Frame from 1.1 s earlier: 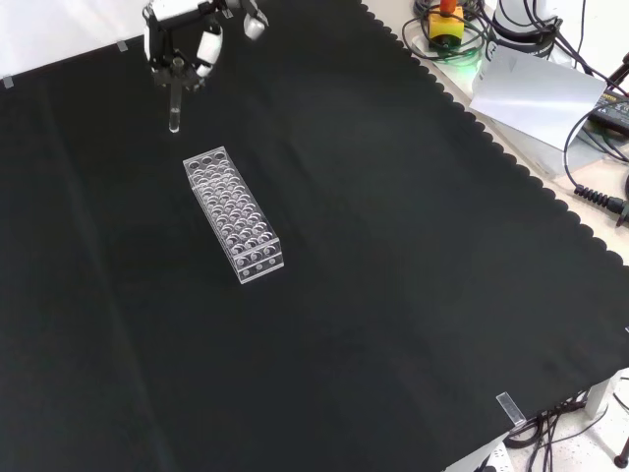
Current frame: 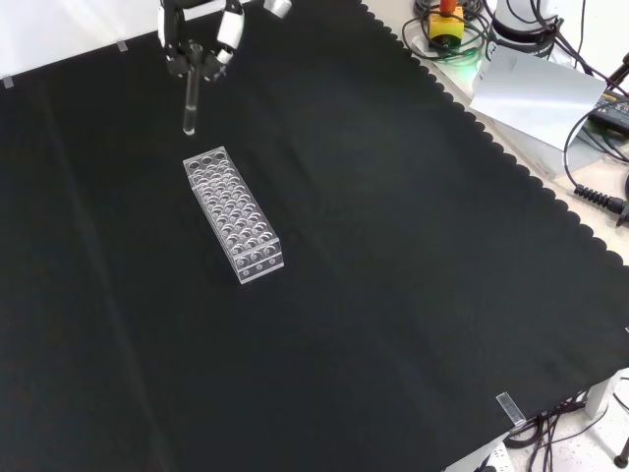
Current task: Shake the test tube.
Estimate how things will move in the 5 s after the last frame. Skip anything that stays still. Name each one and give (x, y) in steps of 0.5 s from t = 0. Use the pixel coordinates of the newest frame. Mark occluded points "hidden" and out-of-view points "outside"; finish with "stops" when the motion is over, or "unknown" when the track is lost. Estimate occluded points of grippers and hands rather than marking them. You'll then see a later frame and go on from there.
clear glass test tube: (193, 89) (207, 104) (205, 81) (191, 31) (183, 9) (186, 42) (192, 85) (195, 93) (200, 76) (184, 34) (173, 4)
robot's hand: (214, 67) (236, 89) (226, 65) (209, 8) outside (206, 23) (215, 68) (218, 74) (220, 52) outside outside

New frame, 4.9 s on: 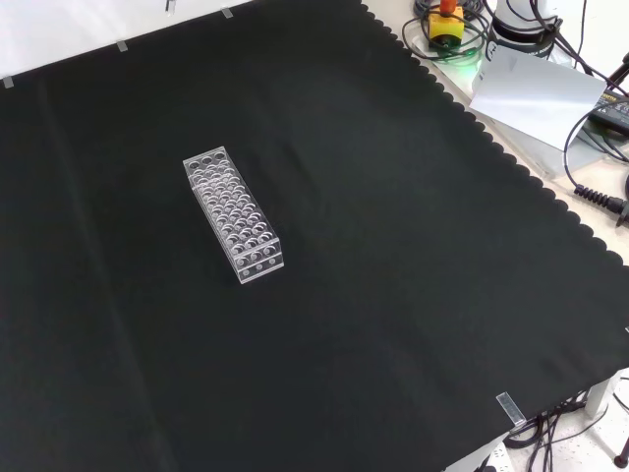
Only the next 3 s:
clear glass test tube: (171, 0) (180, 18) (184, 74) (173, 89) (184, 85) (186, 30) (189, 14)
robot's hand: outside (199, 3) (204, 51) (196, 63) (205, 59) (206, 15) outside

